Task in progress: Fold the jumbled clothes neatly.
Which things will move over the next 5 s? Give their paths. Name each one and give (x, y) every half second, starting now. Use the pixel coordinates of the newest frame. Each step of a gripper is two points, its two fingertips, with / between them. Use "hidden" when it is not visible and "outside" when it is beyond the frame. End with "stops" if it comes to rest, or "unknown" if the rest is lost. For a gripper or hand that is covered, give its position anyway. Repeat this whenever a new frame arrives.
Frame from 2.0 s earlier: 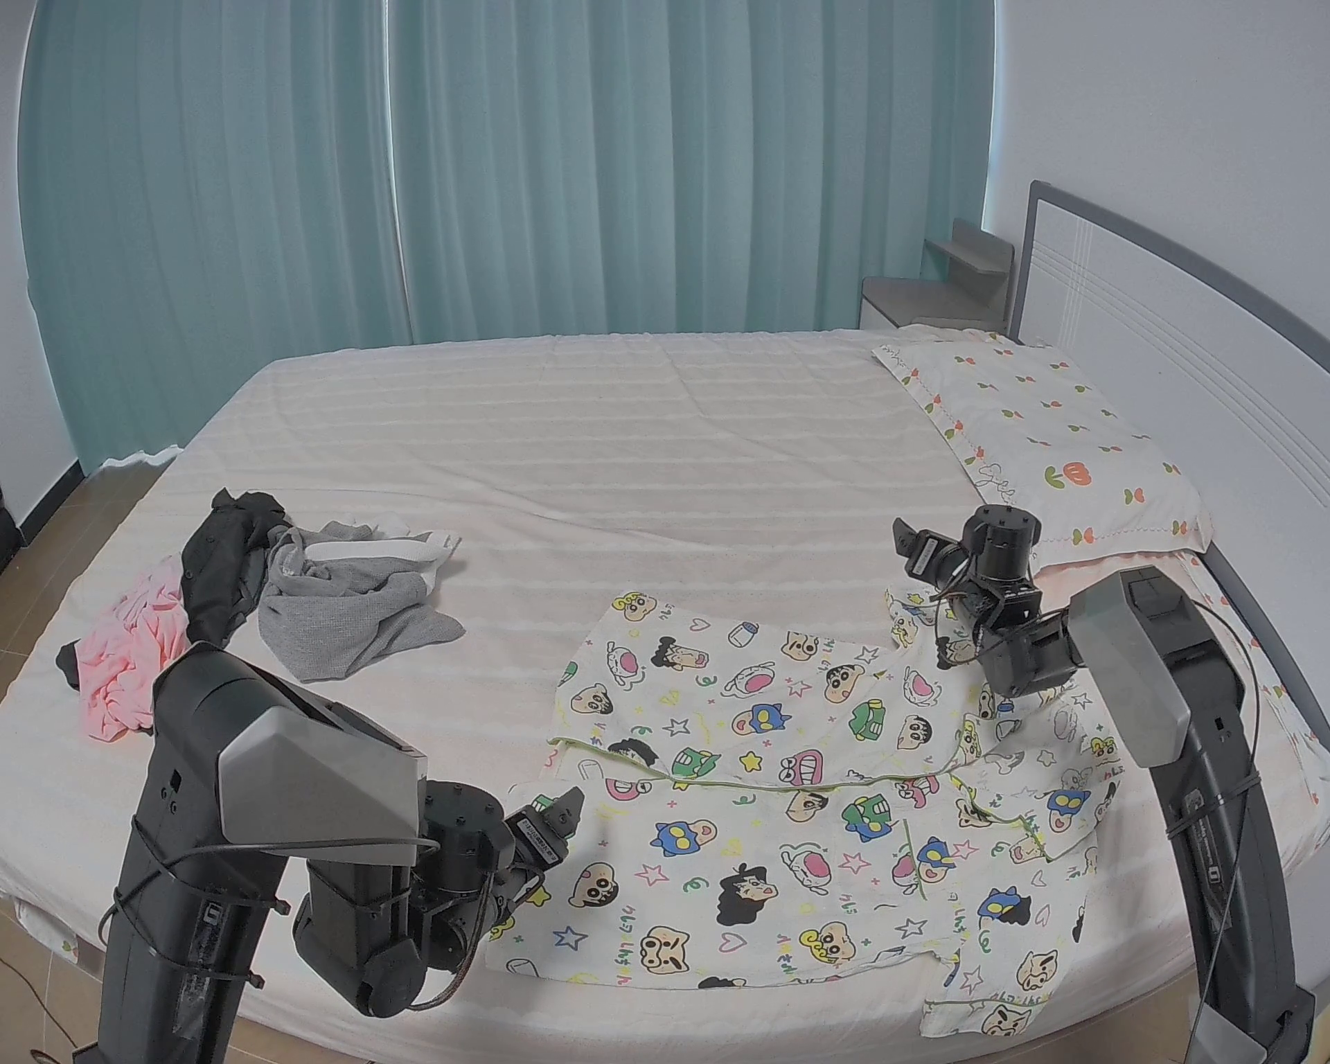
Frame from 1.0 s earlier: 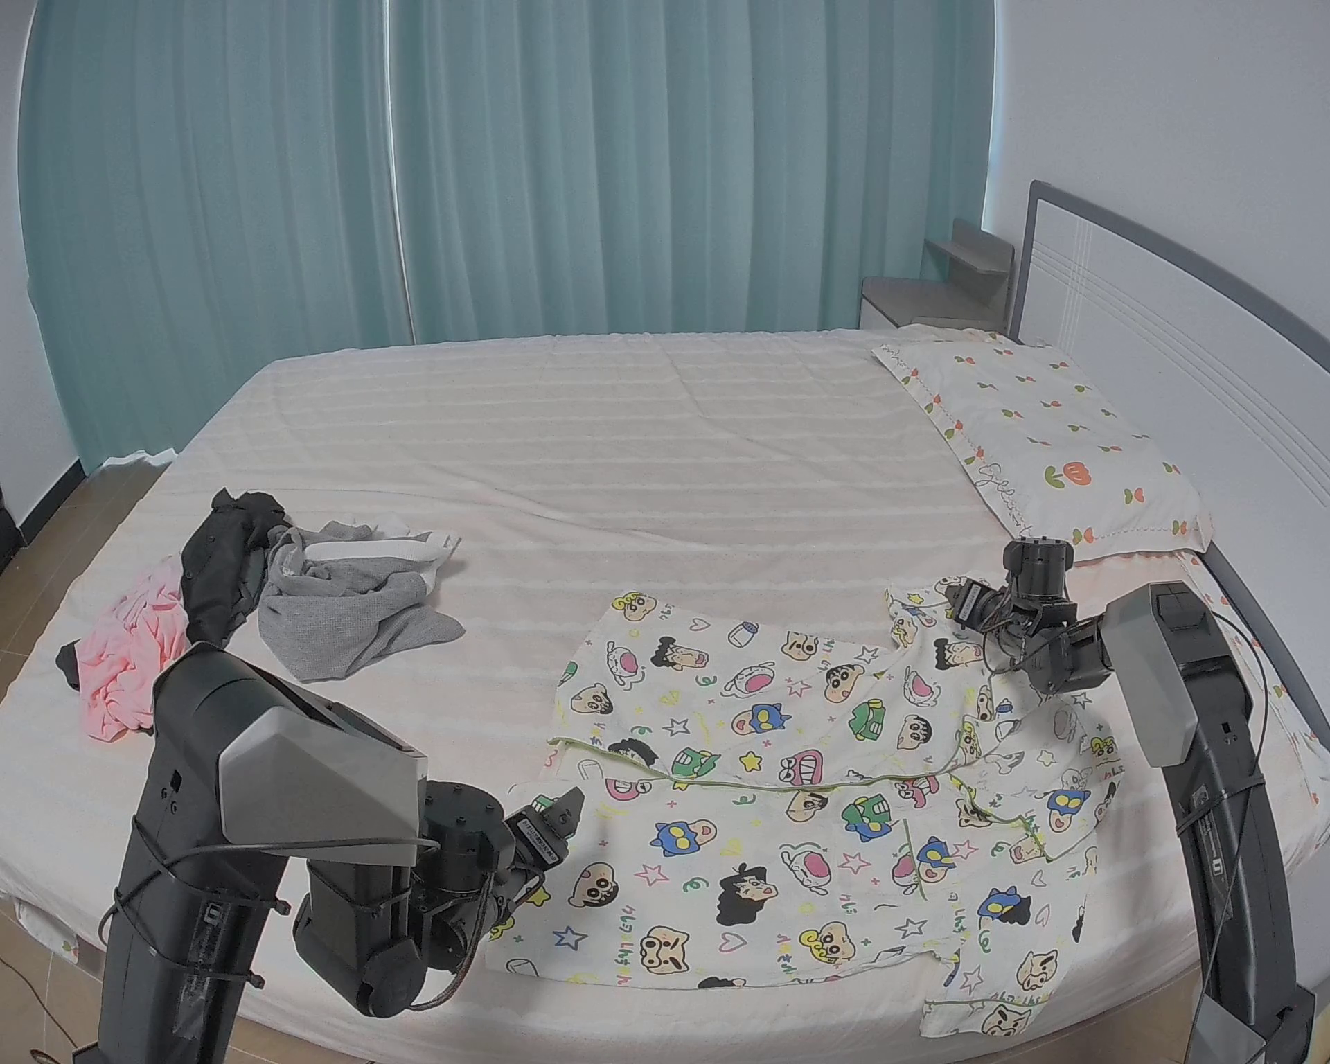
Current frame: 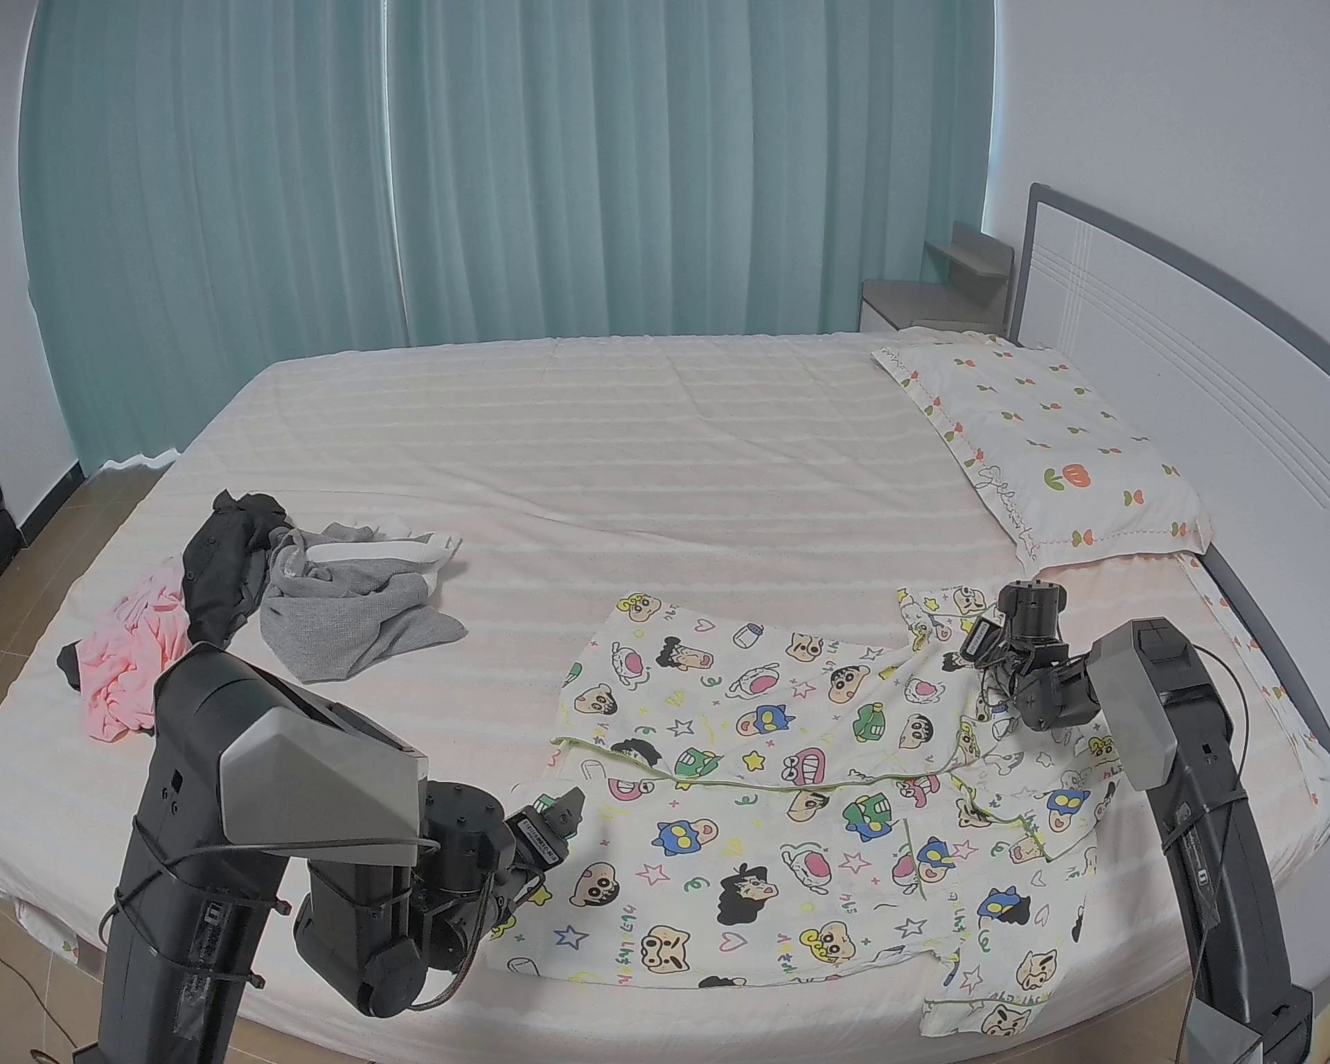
robot's right gripper: (999, 639)/(1001, 640) (998, 519)/(1000, 520) (997, 528)/(1009, 535) (1000, 529)/(1055, 564) (1026, 651)/(1074, 681) (1053, 671)/(1097, 698) (1031, 691)/(1077, 714) (1064, 711)/(1066, 713) (1117, 742)/(1120, 743) (1132, 735)/(1135, 736) (1088, 788)/(1135, 797)

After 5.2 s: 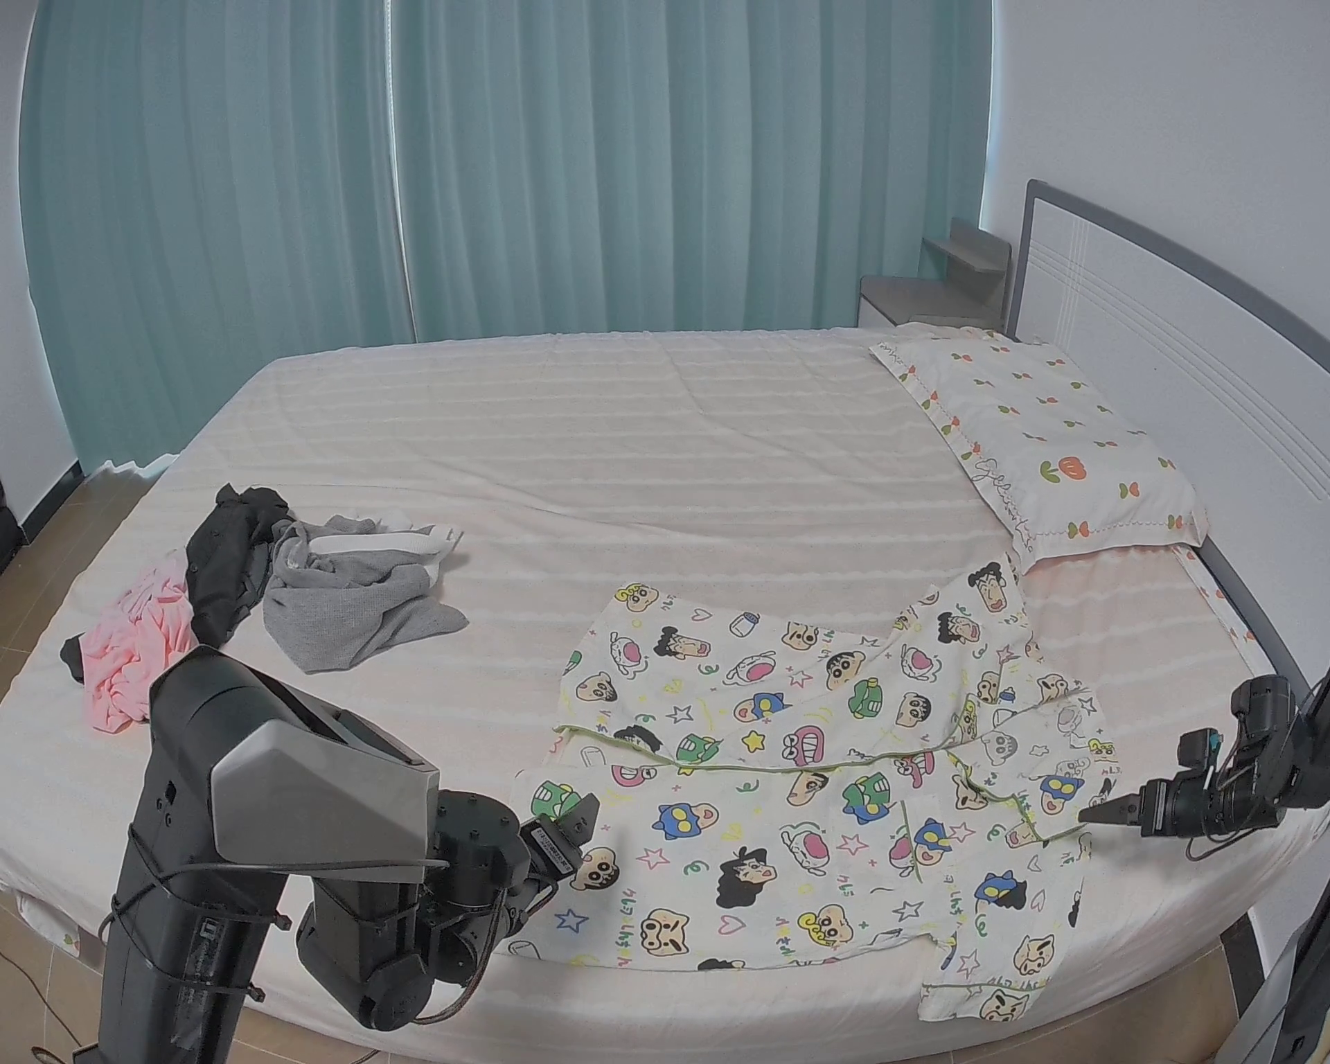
white cartoon-print pajama shirt: (823, 788) (808, 723) (804, 700) stops
robot's right gripper: (1077, 822)/(1125, 825) (1042, 882)/(1093, 863) (983, 897)/(1045, 873) (963, 908)/(1033, 884) (957, 906)/(1029, 883) (970, 903)/(1043, 881) (970, 903)/(1043, 878) (965, 905)/(1030, 882) (994, 891)/(997, 890) (1012, 848)/(1016, 847) (1030, 820)/(1034, 819)

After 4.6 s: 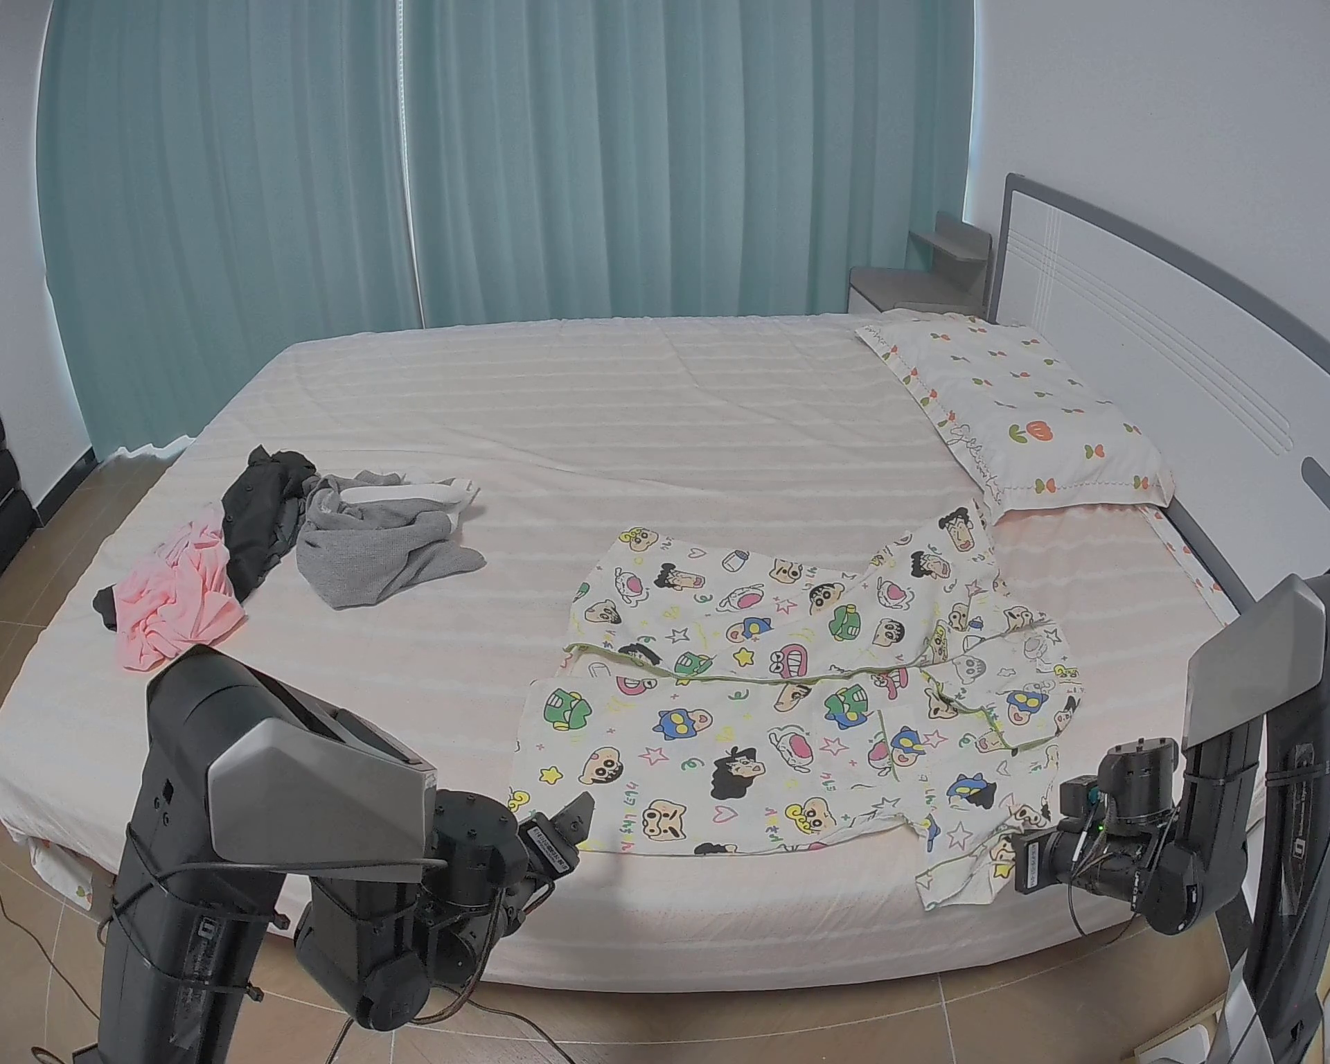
robot's left gripper: (503, 839)/(581, 797) (502, 838)/(580, 796) (502, 838)/(580, 796) (492, 818)/(583, 795) (478, 816)/(571, 805) (494, 822)/(585, 813) (533, 827)/(538, 827) (524, 839)/(530, 839) (518, 856)/(523, 856) (495, 834)/(583, 829) (499, 833)/(588, 833)
robot's right gripper: (1020, 832)/(1023, 830) (1030, 817)/(1034, 816) (1020, 860)/(1024, 859) (1033, 874)/(1036, 872) (1036, 862)/(1040, 860) (1038, 859)/(1041, 857) (1038, 860)/(1042, 858) (1043, 890)/(1047, 889) (1054, 908)/(1057, 905) stops

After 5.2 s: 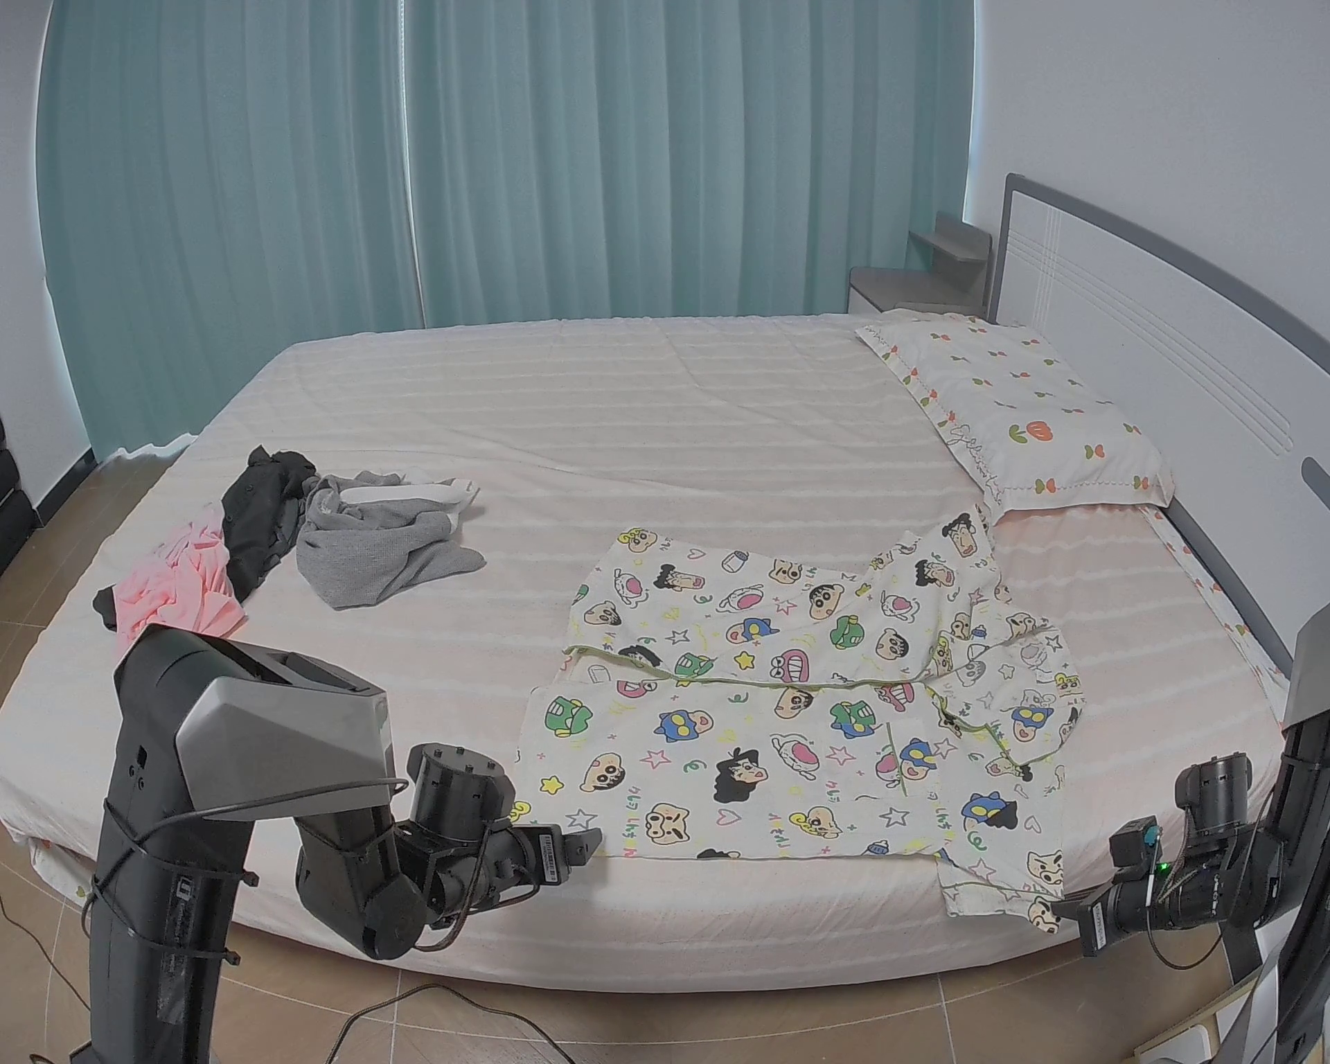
white cartoon-print pajama shirt: (808, 707) (808, 713) (808, 719) (802, 738) (799, 751) (799, 746) (800, 731) (802, 717) (802, 707) stops
robot's left gripper: (508, 833)/(594, 833) (540, 825)/(544, 824) (535, 860)/(539, 860) (513, 887)/(517, 888) (512, 911)/(517, 912) (532, 862)/(536, 863) (547, 814)/(552, 814) (546, 750)/(550, 750) (558, 716)/(562, 715) (557, 718)/(561, 717) (546, 713)/(577, 704)
robot's right gripper: (1055, 908)/(1058, 906) (1056, 916)/(1059, 914) (1062, 935)/(1065, 932) (1075, 947)/(1078, 944) (1081, 956)/(1084, 953) (1090, 901)/(1093, 898) (1104, 831)/(1107, 829) (1104, 748)/(1106, 746) (1078, 699)/(1080, 697) (1058, 676)/(1061, 675) (1049, 672)/(1051, 671)

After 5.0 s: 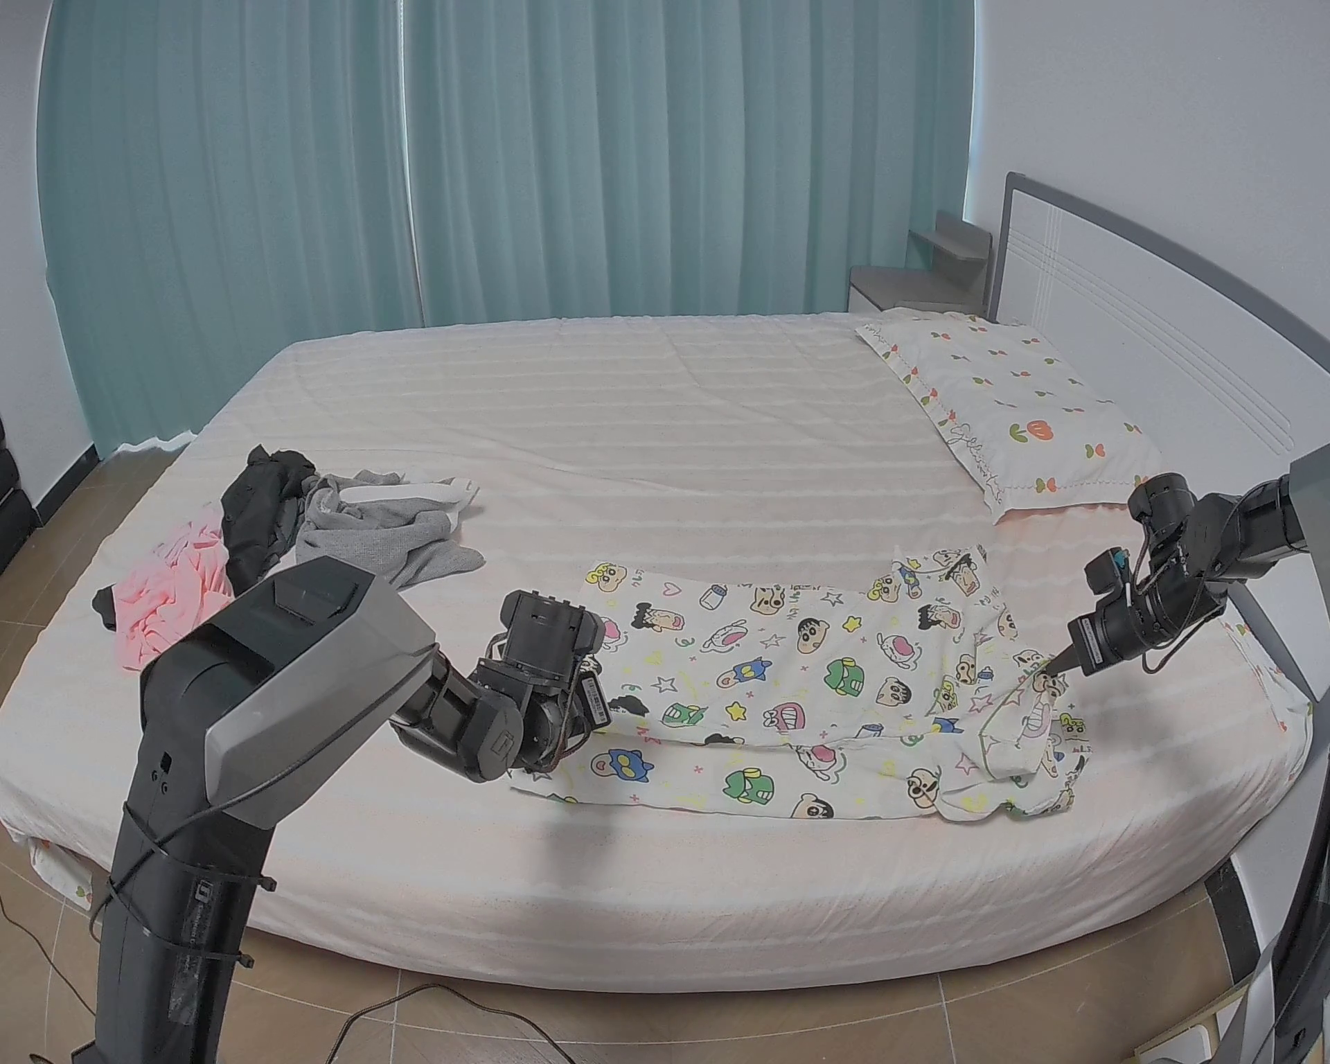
white cartoon-print pajama shirt: (802, 698) (802, 699) (802, 700) (804, 714) (809, 749) (811, 763) stops
robot's left gripper: (546, 713)/(577, 704) (507, 722)/(589, 688) (482, 754)/(567, 711) (529, 768)/(602, 697) (539, 801)/(608, 735) (542, 815)/(611, 753) stops
robot's right gripper: (1049, 672)/(1051, 671) (1029, 677)/(1083, 665) (1083, 704)/(1125, 721) (1098, 754)/(1129, 783) (1063, 808)/(1105, 833) (1027, 821)/(1076, 852) (1006, 808)/(1063, 844) (1010, 815)/(1071, 848) (1023, 822)/(1036, 831) (1012, 840)/(1014, 841) (980, 839)/(1007, 853)

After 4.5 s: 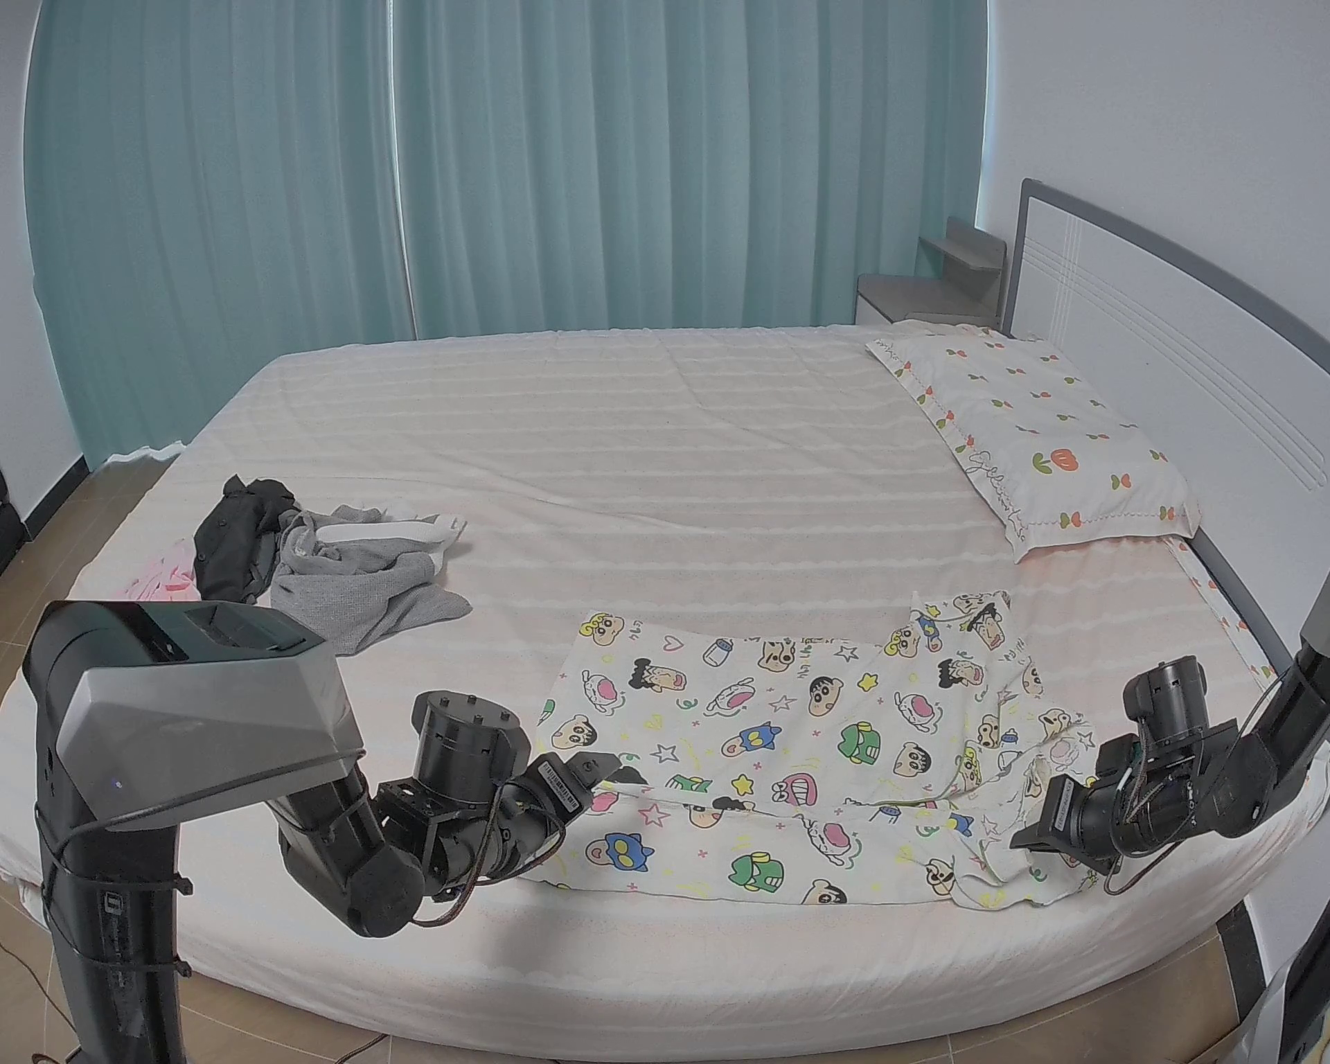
robot's right gripper: (1012, 840)/(1014, 841) (980, 839)/(1007, 853) (980, 801)/(1051, 831) (891, 754)/(963, 799) (878, 787)/(962, 816) (907, 794)/(996, 813) (972, 840)/(1061, 848) (1014, 834)/(1096, 851) (1039, 771)/(1110, 797) (1051, 804)/(1054, 805) (1077, 813)/(1081, 814)

